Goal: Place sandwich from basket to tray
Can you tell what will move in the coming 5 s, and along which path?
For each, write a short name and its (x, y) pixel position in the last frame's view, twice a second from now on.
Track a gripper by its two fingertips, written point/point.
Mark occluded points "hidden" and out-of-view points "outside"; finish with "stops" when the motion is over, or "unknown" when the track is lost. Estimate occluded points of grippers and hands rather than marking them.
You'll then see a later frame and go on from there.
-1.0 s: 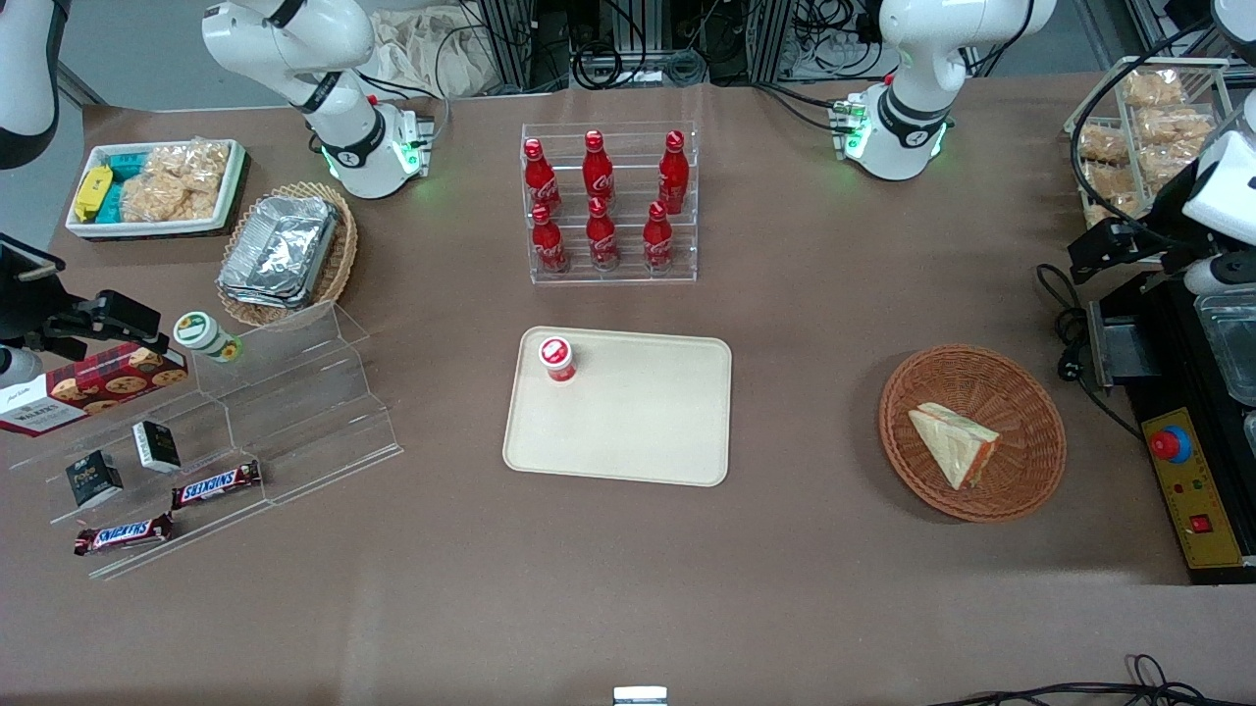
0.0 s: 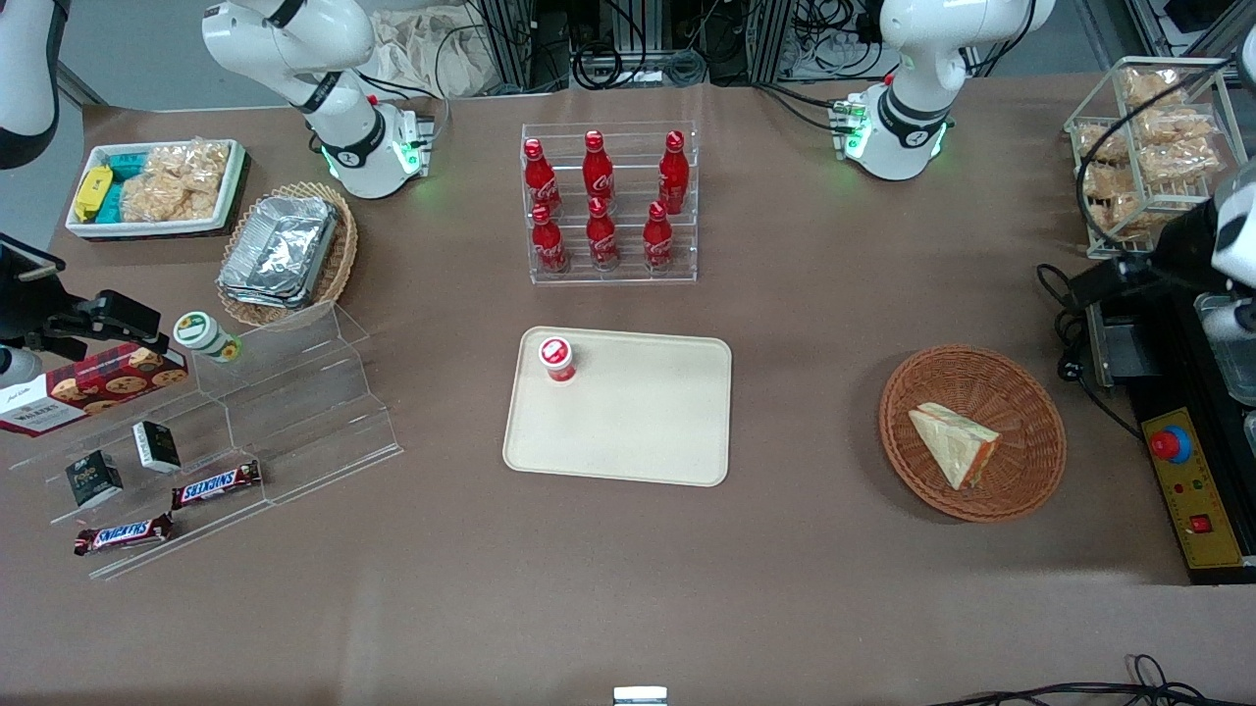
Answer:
triangular wrapped sandwich: (954, 443) (954, 443) (954, 443) (954, 443) (954, 443) (1006, 394) (953, 335) (851, 280) (760, 314) hidden hidden
gripper: (1072, 322)/(1140, 309) (1017, 423)/(1073, 406) (989, 461)/(1036, 442) (963, 475)/(1003, 454) (966, 473)/(985, 463) (1021, 429)/(1030, 426) (1054, 321)/(1067, 319) (879, 266)/(891, 263) (759, 345)/(769, 342) (716, 406)/(724, 403) (705, 419)/(716, 415)

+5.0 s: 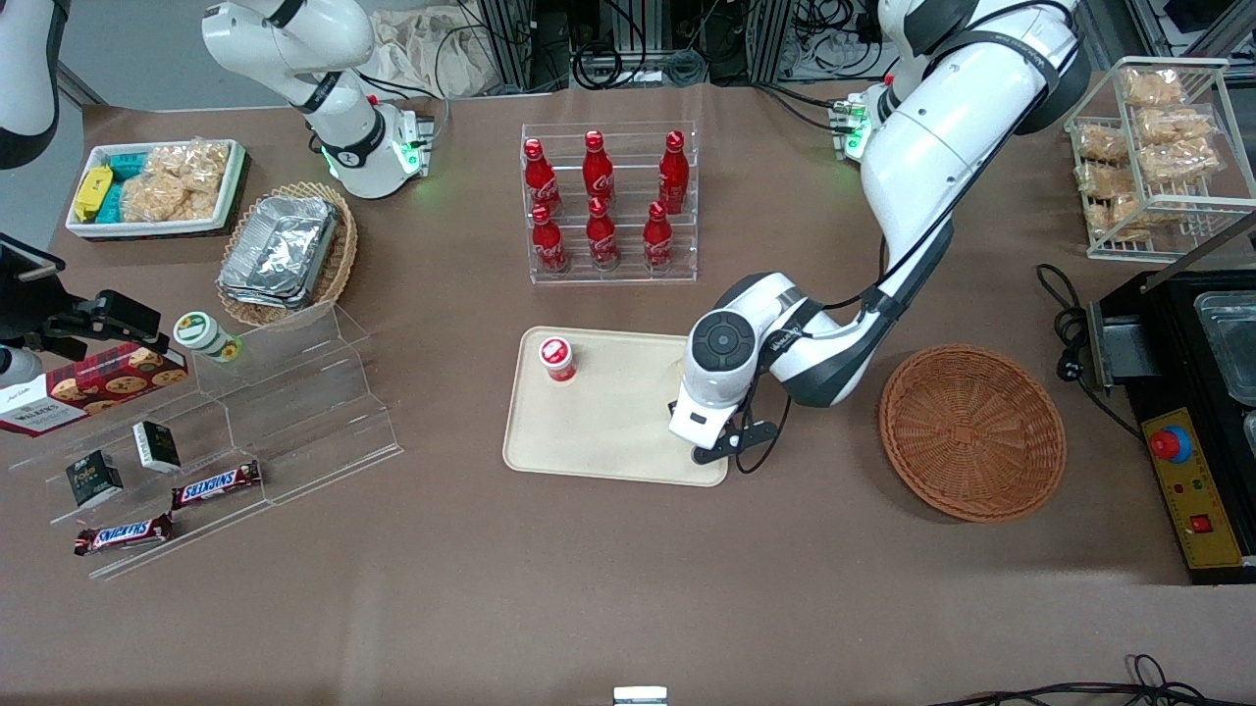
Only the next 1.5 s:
gripper: (706, 419)/(716, 415) (694, 437)/(736, 414) (786, 426)/(836, 382) (905, 403)/(963, 363)

